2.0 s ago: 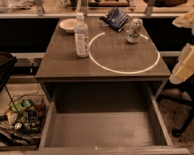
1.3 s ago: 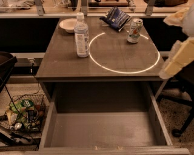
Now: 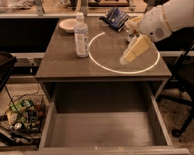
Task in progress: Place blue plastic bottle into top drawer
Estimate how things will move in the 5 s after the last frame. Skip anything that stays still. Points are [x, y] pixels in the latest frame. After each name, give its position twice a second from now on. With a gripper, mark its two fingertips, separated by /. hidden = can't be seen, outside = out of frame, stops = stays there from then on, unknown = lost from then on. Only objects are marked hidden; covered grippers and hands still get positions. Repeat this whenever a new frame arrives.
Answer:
robot gripper: [122, 61]/[126, 24] [118, 56]/[129, 19] [114, 43]/[135, 7] [112, 36]/[134, 3] [111, 30]/[133, 0] [102, 37]/[122, 7] [93, 42]/[112, 19] [87, 43]/[105, 22] [82, 45]/[99, 24] [76, 41]/[89, 25] [72, 36]/[79, 26]

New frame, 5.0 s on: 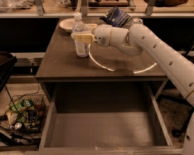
clear blue plastic bottle: [80, 36] [79, 37] [78, 37] [82, 38] [85, 40] [93, 61] [108, 87] [113, 89] [114, 89] [110, 96] [108, 103]
robot gripper: [72, 36]/[79, 26] [72, 36]/[78, 27] [70, 37]/[77, 27] [73, 39]/[81, 28] [76, 42]/[84, 28] [84, 64]/[93, 50] [99, 92]/[109, 77] [105, 92]/[113, 79] [106, 91]/[114, 79] [104, 99]/[110, 87] [102, 107]/[109, 94]

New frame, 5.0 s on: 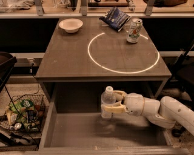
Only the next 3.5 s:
clear blue plastic bottle: [108, 103] [107, 104] [107, 104] [104, 103] [102, 105] [98, 107] stops
robot gripper: [102, 107]/[109, 94] [102, 108]/[108, 95] [101, 107]/[106, 94] [98, 107]/[104, 94] [96, 108]/[101, 95] [92, 110]/[97, 98] [91, 110]/[97, 98] [91, 108]/[97, 96]

